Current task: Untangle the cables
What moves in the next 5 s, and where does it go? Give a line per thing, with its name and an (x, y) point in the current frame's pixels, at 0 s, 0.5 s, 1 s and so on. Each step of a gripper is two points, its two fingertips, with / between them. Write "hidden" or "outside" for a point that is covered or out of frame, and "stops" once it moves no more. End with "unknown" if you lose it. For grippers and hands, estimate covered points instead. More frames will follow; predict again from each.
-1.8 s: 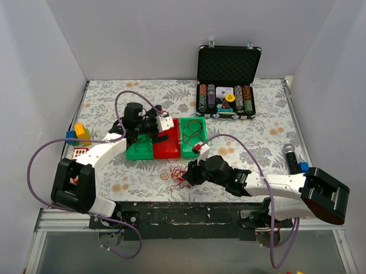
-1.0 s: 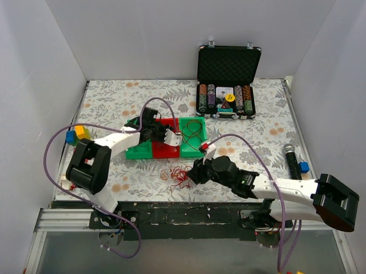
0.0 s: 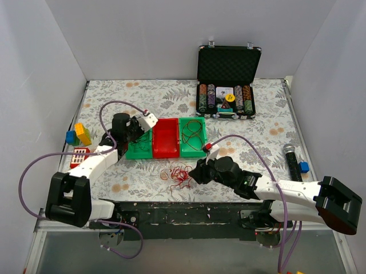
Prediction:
red cable: (179, 176) (179, 176) (179, 176) (179, 176) (181, 172) (185, 167) (196, 150) (202, 131) (213, 140) (207, 138) (206, 134)
white cable: (173, 173) (173, 173) (173, 173) (173, 173) (173, 173) (173, 173) (170, 173) (168, 174) (165, 178) (166, 171) (165, 169)
robot's left gripper: (139, 126)/(140, 127) (137, 124)/(147, 136) (131, 109)/(146, 125) (155, 143)/(162, 163) (166, 160)/(169, 175) (168, 172)/(168, 173) (162, 179)/(162, 180) (157, 182)/(157, 183) (154, 180)/(154, 181) (156, 167)/(156, 168) (156, 164)/(156, 165)
robot's right gripper: (189, 173)/(193, 169) (189, 173)/(194, 170) (181, 173)/(188, 167) (185, 172)/(185, 172) (186, 167)/(186, 167) (197, 133)/(197, 133) (228, 87)/(228, 87) (253, 49)/(253, 49) (267, 53)/(267, 53) (236, 71)/(236, 71) (264, 16)/(264, 16)

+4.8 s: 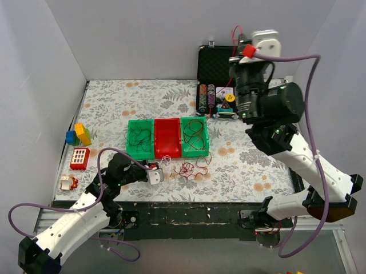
red cable: (204, 136) (210, 129) (208, 146) (206, 160) (203, 168) (202, 168) (202, 168) (202, 168) (202, 168) (201, 168) (198, 164)
white cable: (166, 166) (164, 173) (162, 178) stops
robot's left gripper: (157, 163)/(158, 165) (147, 177)/(147, 178) (146, 176)/(146, 177) (148, 173)/(148, 174) (149, 169)/(149, 170) stops
robot's right gripper: (242, 34)/(242, 34) outside (265, 61)/(265, 61) (247, 103)/(256, 100) (235, 65)/(250, 59) (189, 63)/(215, 51) (193, 146)/(205, 141) (188, 163)/(200, 161) (182, 169)/(191, 167) (179, 164)/(184, 164) (182, 154)/(182, 154)

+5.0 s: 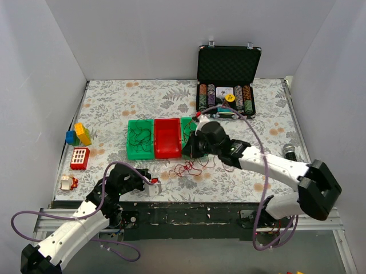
red cable: (198, 164) (191, 139) (189, 129) (189, 128) (190, 131) (190, 137) (190, 148) (190, 152) (189, 152) (190, 148) (195, 138)
robot's right gripper: (182, 151)/(182, 151) (197, 84)/(197, 84) (188, 66)/(188, 66) (189, 65)/(189, 65) (194, 62)/(194, 62) (192, 80)/(192, 80) (197, 130)/(197, 130) (190, 130)/(203, 128) (183, 162)/(196, 155) (182, 169)/(191, 165) (191, 155)/(191, 155)

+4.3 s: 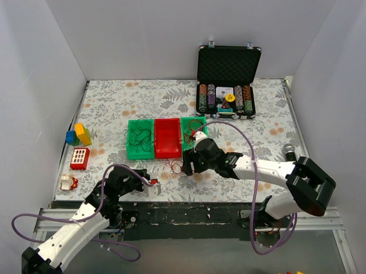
red cable: (189, 152) (193, 141) (198, 131) (197, 125) (194, 129) (194, 136) stops
white cable: (162, 178) (162, 178) (162, 178) (162, 176) (164, 167) (166, 160) (166, 161) (165, 159) (164, 156) (162, 155) (161, 157)
robot's left gripper: (146, 170)/(146, 171) (146, 170)/(146, 171) (146, 170)/(146, 171) (146, 171)/(146, 172) (152, 159)/(152, 160) (156, 156)/(156, 157) (156, 157)/(157, 159) (157, 156)/(157, 157) (151, 144)/(152, 145) (145, 132)/(146, 133) (151, 145)/(152, 146)
robot's right gripper: (182, 169)/(195, 163) (188, 164)/(188, 164) (204, 131)/(204, 131) (204, 100)/(204, 100) (202, 127)/(202, 127) (186, 137)/(200, 132) (174, 162)/(181, 153) (166, 172)/(171, 165) (177, 175)/(177, 175) (184, 169)/(185, 168) (182, 168)/(189, 159)

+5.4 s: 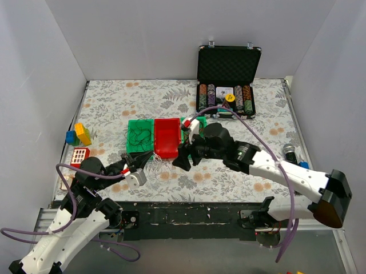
white cable: (158, 164) (158, 162) (157, 161) (157, 152) (155, 150) (156, 155) (156, 157) (158, 156) (162, 152) stops
robot's left gripper: (153, 150)/(154, 152) (153, 151)/(153, 152) (153, 149)/(153, 151) (148, 134)/(149, 135) (146, 135)/(147, 136) (150, 142)/(150, 143) (153, 147)/(154, 148) (153, 148)/(153, 149) (150, 146)/(152, 153) (159, 148)/(164, 164) (160, 146)/(161, 148)
robot's right gripper: (172, 163)/(181, 151) (163, 164)/(169, 154) (167, 169)/(167, 169) (187, 173)/(188, 173) (187, 169)/(197, 166) (166, 161)/(177, 150) (153, 159)/(165, 145) (160, 145)/(160, 145) (166, 140)/(166, 140) (161, 141)/(161, 141) (160, 142)/(160, 142)

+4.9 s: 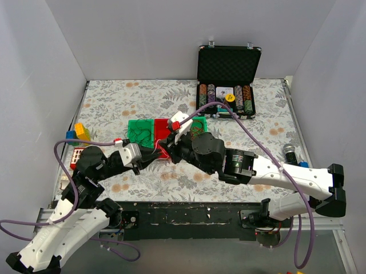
white cable: (160, 154) (161, 148) (154, 126) (160, 135) (167, 146) (175, 168) (178, 170) stops
robot's left gripper: (162, 150)/(163, 153) (161, 150)/(163, 155) (157, 142)/(168, 159) (164, 139)/(170, 145) (167, 123)/(168, 124) (169, 130)/(169, 132) (165, 168)/(167, 178) (167, 168)/(168, 174) (165, 163)/(168, 174) (161, 156)/(167, 169) (163, 163)/(164, 165)
robot's right gripper: (159, 142)/(159, 142) (161, 131)/(161, 131) (153, 98)/(153, 98) (152, 96)/(152, 96) (164, 123)/(179, 112) (172, 150)/(189, 139) (177, 156)/(193, 147) (180, 155)/(196, 147) stops

